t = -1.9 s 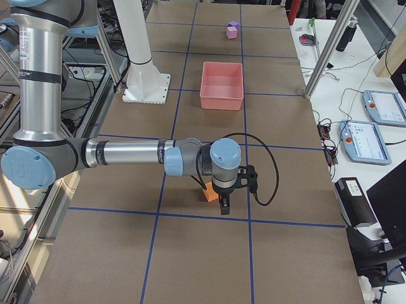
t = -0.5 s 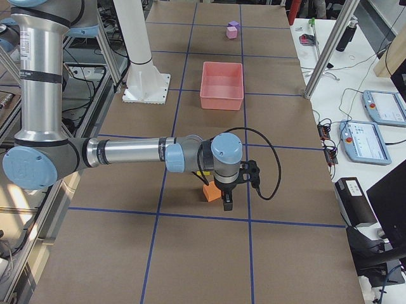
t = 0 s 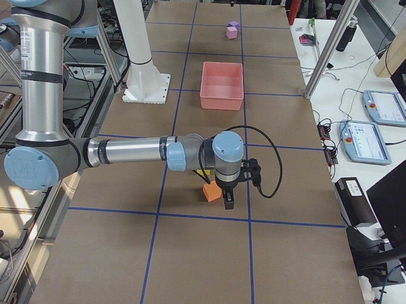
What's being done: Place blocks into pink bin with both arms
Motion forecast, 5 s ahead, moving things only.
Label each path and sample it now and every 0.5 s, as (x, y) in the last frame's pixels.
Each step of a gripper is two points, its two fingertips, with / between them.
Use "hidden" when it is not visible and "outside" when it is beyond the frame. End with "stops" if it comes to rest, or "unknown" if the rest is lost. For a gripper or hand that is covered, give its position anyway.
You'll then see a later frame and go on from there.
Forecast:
pink block: (232, 32) (232, 32) (232, 32) (232, 32) (232, 32) (232, 31) (232, 30) (233, 29) (240, 23) (241, 24) (236, 33)
robot's left gripper: (230, 2)/(231, 6) (227, 17)/(230, 22) (227, 23)/(229, 29) (227, 25)/(229, 31) (226, 27)/(228, 33) (228, 29)/(230, 35) (229, 30)/(231, 35) (232, 26)/(233, 30) (239, 20)/(241, 23) (239, 23)/(243, 27) (234, 30)/(238, 33)
robot's right gripper: (225, 183)/(228, 205) (221, 186)/(224, 208) (221, 185)/(224, 207) (222, 184)/(225, 207) (222, 185)/(225, 207) (222, 185)/(224, 207) (222, 185)/(225, 207) (226, 183)/(229, 205) (229, 171)/(231, 193) (224, 153)/(225, 172) (214, 154)/(216, 172)

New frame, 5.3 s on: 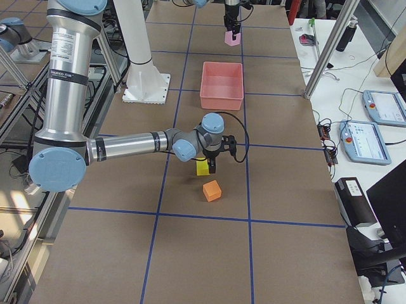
pink block: (232, 39) (229, 48) (225, 58) (221, 68) (222, 76) (222, 85) (222, 92) hidden (222, 92) stops
yellow block: (203, 167) (203, 167) (203, 167) (203, 166) (204, 162) (205, 158) (207, 149) (219, 114) (225, 89) (226, 79) (221, 77)
robot's left gripper: (230, 36)/(234, 40) (224, 43)/(229, 46) (218, 53)/(223, 57) (218, 65)/(223, 69) (219, 70)/(223, 74) (217, 67)/(225, 73) (220, 63)/(227, 69) (234, 44)/(237, 52) (241, 23)/(240, 30) (244, 12)/(239, 18) (244, 11)/(237, 16)
robot's right gripper: (210, 155)/(212, 171) (206, 155)/(208, 171) (205, 156)/(207, 171) (203, 157)/(205, 172) (203, 159)/(205, 174) (203, 160)/(205, 171) (208, 144)/(208, 155) (220, 108)/(221, 118) (225, 85)/(227, 94) (225, 76)/(227, 85) (221, 74)/(222, 81)

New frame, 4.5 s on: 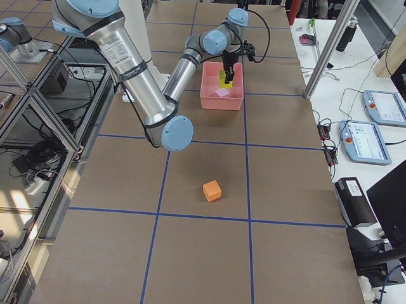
yellow block: (226, 79) (221, 77) (217, 83) (217, 81) (216, 79) (216, 76) (215, 79) stops
robot's left gripper: (245, 11)/(239, 17) (244, 11)/(237, 16) (241, 14)/(235, 18) (239, 15)/(233, 19) (239, 16)/(233, 20) (240, 16)/(234, 21) (239, 17)/(234, 22) (235, 21)/(231, 25) (234, 22)/(230, 27) stops
robot's right gripper: (225, 75)/(227, 84) (221, 74)/(222, 81) (218, 79)/(218, 86) (216, 84)/(217, 90) (217, 79)/(218, 86) (215, 74)/(216, 81) (218, 69)/(218, 78) (218, 67)/(218, 77) (218, 67)/(218, 77) (219, 66)/(219, 76) (226, 68)/(226, 80)

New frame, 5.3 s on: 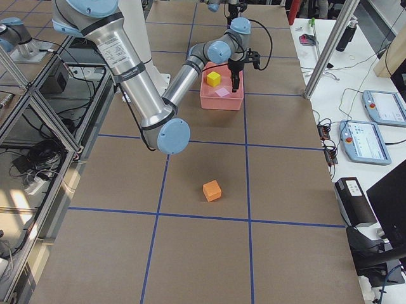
purple block: hidden hidden (236, 22) (237, 19) (236, 19) (230, 29) (227, 32) (225, 35) (224, 51) hidden hidden
orange block: (212, 191) (212, 191) (212, 191) (212, 191) (212, 191) (212, 191) (212, 191) (212, 191) (212, 191) (217, 175) (224, 154)
robot's left gripper: (233, 26)/(229, 30) (235, 27)/(232, 30) (236, 20)/(234, 23) (239, 10)/(237, 13) (236, 18)/(236, 21) (229, 27)/(230, 31) (228, 28)/(229, 31) (225, 33)/(225, 37) (221, 48)/(222, 52) (224, 54)/(226, 61) (225, 52)/(227, 59)
robot's right gripper: (232, 79)/(233, 91) (235, 102)/(240, 115) (232, 137)/(240, 151) (229, 168)/(238, 183) (223, 173)/(232, 190) (216, 176)/(224, 192) (212, 178)/(220, 194) (210, 182)/(217, 198) (209, 182)/(216, 199) (211, 183)/(216, 195) (217, 168)/(222, 179)

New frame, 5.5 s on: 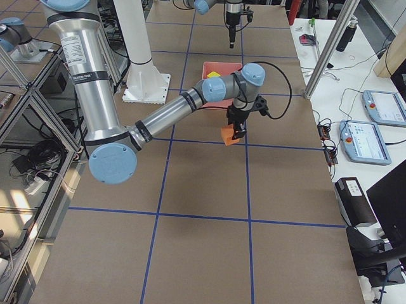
orange block: (230, 134) (222, 115) (214, 95) (209, 83) (209, 87) (209, 91) hidden hidden hidden (209, 92) (209, 92)
robot's left gripper: (231, 42)/(231, 49) (239, 23)/(236, 30) (240, 17)/(236, 24) (240, 16)/(237, 23) (241, 16)/(237, 23) (241, 16)/(237, 23) (241, 16)/(238, 23) (239, 14)/(236, 21) (238, 2)/(236, 9) outside outside
robot's right gripper: (229, 129)/(234, 140) (227, 95)/(228, 104) (215, 80)/(215, 88) (210, 76)/(209, 83) (215, 75)/(214, 83) (217, 74)/(216, 84) (221, 72)/(221, 84) (235, 85)/(237, 98) (237, 130)/(244, 147) (232, 167)/(234, 188) (224, 191)/(226, 213)

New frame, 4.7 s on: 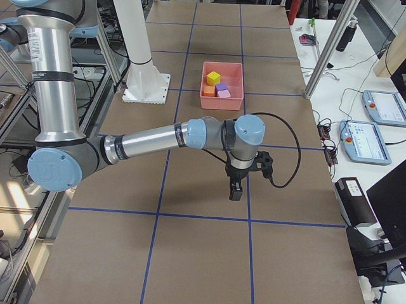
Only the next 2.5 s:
robot's right gripper: (230, 176)/(232, 198) (220, 196)/(222, 218) (215, 202)/(216, 225) (214, 203)/(215, 225) (216, 197)/(218, 220) (216, 195)/(218, 217)

